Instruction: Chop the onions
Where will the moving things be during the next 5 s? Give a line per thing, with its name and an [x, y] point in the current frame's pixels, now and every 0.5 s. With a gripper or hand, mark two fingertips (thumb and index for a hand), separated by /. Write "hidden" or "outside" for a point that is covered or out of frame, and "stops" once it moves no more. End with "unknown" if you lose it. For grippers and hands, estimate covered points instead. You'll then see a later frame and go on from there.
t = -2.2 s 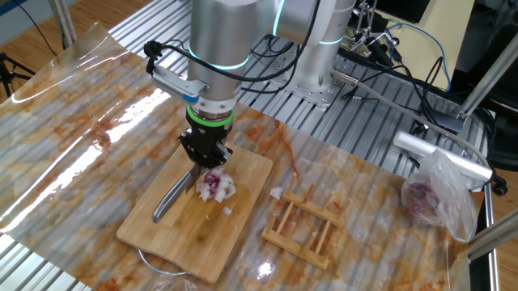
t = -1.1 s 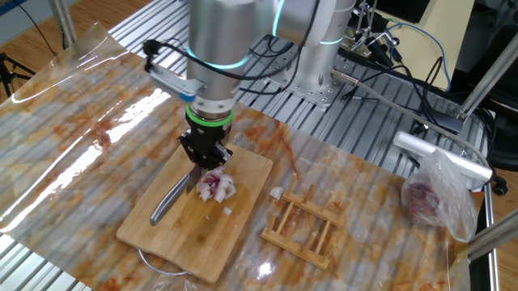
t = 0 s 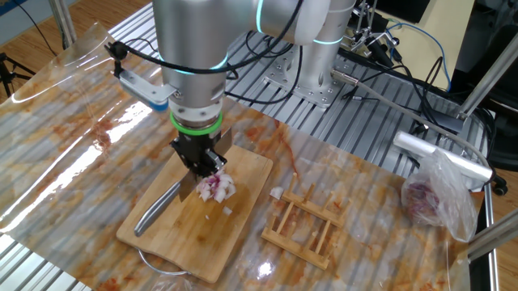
steel cleaver: [185, 181] [184, 182] [181, 182] [177, 181] [174, 182] [171, 185] [176, 187] [186, 192] [193, 197] stops
thin onion sliver: [206, 178] [206, 178] [205, 179] [202, 181] [201, 183] hidden [197, 212] stops
pale onion strip: [215, 173] [215, 173] [214, 174] [211, 175] [209, 176] hidden [209, 205] stops
human hand: outside outside outside [186, 234]/[207, 205] [189, 211]/[206, 178] [194, 217]/[206, 186] [182, 232]/[196, 213] [160, 228]/[175, 217] [158, 222]/[177, 204] [139, 232]/[158, 221] [124, 241]/[142, 235]
gripper: [199, 178]/[198, 178] [199, 179]/[198, 179] [193, 184]/[193, 184] [192, 185]/[192, 185] [188, 186]/[188, 186] [186, 187]/[186, 187] [191, 189]/[191, 189] [200, 191]/[199, 191] [206, 193]/[205, 193] stops

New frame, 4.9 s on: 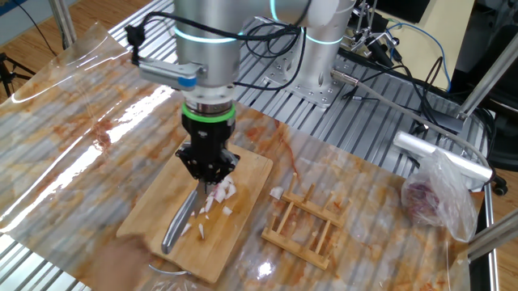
steel cleaver: [194, 196] [202, 194] [216, 195] [237, 190] [241, 187] [243, 187] [246, 189] [253, 193] [269, 199] [277, 206] [285, 214]
gripper: [209, 192]/[208, 191] [216, 188]/[216, 188] [234, 185]/[233, 185] [254, 179]/[254, 179] [256, 179]/[255, 179] [255, 180]/[255, 180] [256, 179]/[255, 179] [265, 182]/[264, 182] [287, 191]/[287, 191] [297, 199]/[296, 199] [298, 205]/[297, 204]

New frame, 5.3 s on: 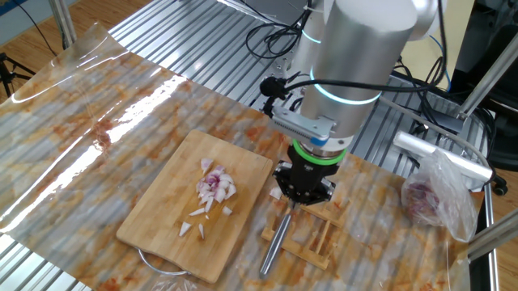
steel cleaver: [290, 218] [286, 221] [282, 226] [279, 230] [278, 230] [276, 226] stops
gripper: [295, 208]/[294, 208] [291, 214]/[291, 214] [288, 219]/[288, 219] [286, 222]/[286, 222] [287, 223]/[286, 222] [289, 224]/[283, 220] [290, 225]/[283, 220] [298, 220]/[283, 211] [297, 206]/[281, 197] [272, 187]/[264, 183] [244, 179]/[236, 176]

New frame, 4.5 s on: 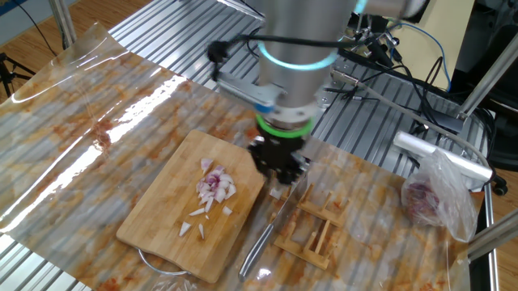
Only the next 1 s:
gripper: [278, 188]/[269, 183] [248, 181]/[240, 178] [224, 172]/[223, 172]

